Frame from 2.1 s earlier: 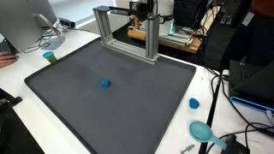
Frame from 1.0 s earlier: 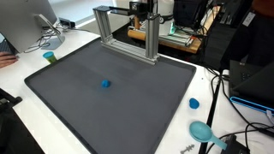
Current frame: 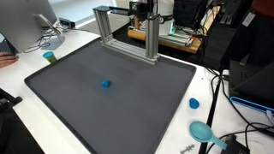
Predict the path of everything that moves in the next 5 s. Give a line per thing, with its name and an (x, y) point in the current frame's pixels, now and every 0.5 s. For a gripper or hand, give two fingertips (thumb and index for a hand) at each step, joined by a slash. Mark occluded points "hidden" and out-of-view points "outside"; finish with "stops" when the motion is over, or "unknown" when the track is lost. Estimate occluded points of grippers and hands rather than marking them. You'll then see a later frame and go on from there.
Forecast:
gripper: outside outside outside outside/(148, 1) (129, 1)/(144, 2) (129, 1)/(144, 2) (126, 2)/(140, 3) (130, 5)/(144, 7) (131, 7)/(143, 9) (132, 10)/(141, 11) (133, 10)/(140, 11)

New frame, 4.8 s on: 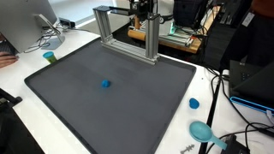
wooden roller with black grip block: (138, 23) (137, 23) (135, 26) (129, 35) (130, 37) (109, 47) (102, 57) (102, 59) (105, 64) (104, 66) (103, 68)
gripper: (133, 10)/(140, 11) (133, 10)/(140, 11) (131, 12)/(139, 13) (125, 20)/(133, 23) (125, 22)/(134, 25) (103, 32)/(109, 35) (96, 43)/(102, 46) (97, 44)/(103, 48) (100, 51)/(106, 55) (99, 53)/(105, 57) (98, 54)/(103, 58)

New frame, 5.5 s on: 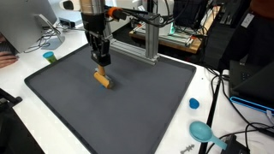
wooden roller with black grip block: (102, 70) (104, 70) (104, 72) (104, 73) (104, 73) (103, 74) (100, 76) (98, 77) (91, 73) (82, 68) (86, 68)
gripper: (97, 57)/(103, 61) (99, 58)/(104, 62) (99, 59)/(104, 63) (99, 59)/(104, 64) (99, 60)/(104, 64) (98, 60)/(103, 65) (96, 62)/(100, 66) (94, 64)/(98, 68) (91, 66)/(94, 71) (78, 55)/(81, 59) (90, 51)/(95, 55)

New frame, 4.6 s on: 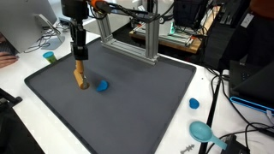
wooden roller with black grip block: (81, 67) (88, 69) (95, 71) (102, 73) (103, 73) (105, 71) (104, 60) (94, 35) (103, 38) (100, 39) (90, 39)
gripper: (77, 51)/(80, 55) (93, 53)/(98, 57) (96, 58)/(101, 61) (97, 60)/(102, 64) (98, 60)/(104, 64) (100, 59)/(106, 63) (101, 56)/(107, 60) (84, 21)/(94, 23) (97, 24)/(110, 24) (98, 28)/(110, 28) (79, 25)/(93, 24)

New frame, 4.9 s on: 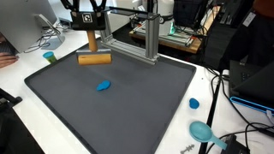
wooden roller with black grip block: (91, 38) (87, 40) (88, 47) (95, 59) (98, 65) (102, 71) (101, 71) (93, 67) (96, 70) (100, 73) (102, 74)
gripper: (82, 25)/(96, 25) (78, 29)/(90, 27) (77, 35)/(88, 32) (88, 52)/(98, 48) (92, 58)/(101, 54) (96, 64)/(104, 59) (95, 64)/(104, 60) (86, 59)/(95, 54) (91, 63)/(99, 58) (94, 66)/(103, 61) (96, 67)/(104, 63)

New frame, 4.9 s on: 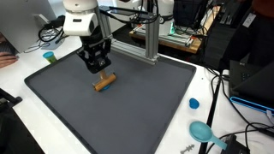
wooden roller with black grip block: (102, 74) (102, 74) (102, 75) (103, 75) (102, 74) (97, 69) (96, 69) (101, 73) (101, 75) stops
human hand on the right: outside (242, 0)/(245, 3) (241, 1)/(243, 4) (240, 1)/(242, 5) outside outside outside outside (234, 1)/(235, 4) (238, 1)/(240, 5) (241, 2)/(242, 6)
gripper: (96, 67)/(104, 62) (96, 68)/(105, 63) (97, 68)/(105, 64) (97, 69)/(106, 64) (97, 69)/(106, 64) (83, 58)/(94, 54) (92, 63)/(101, 59) (94, 67)/(103, 62) (94, 69)/(103, 64) stops

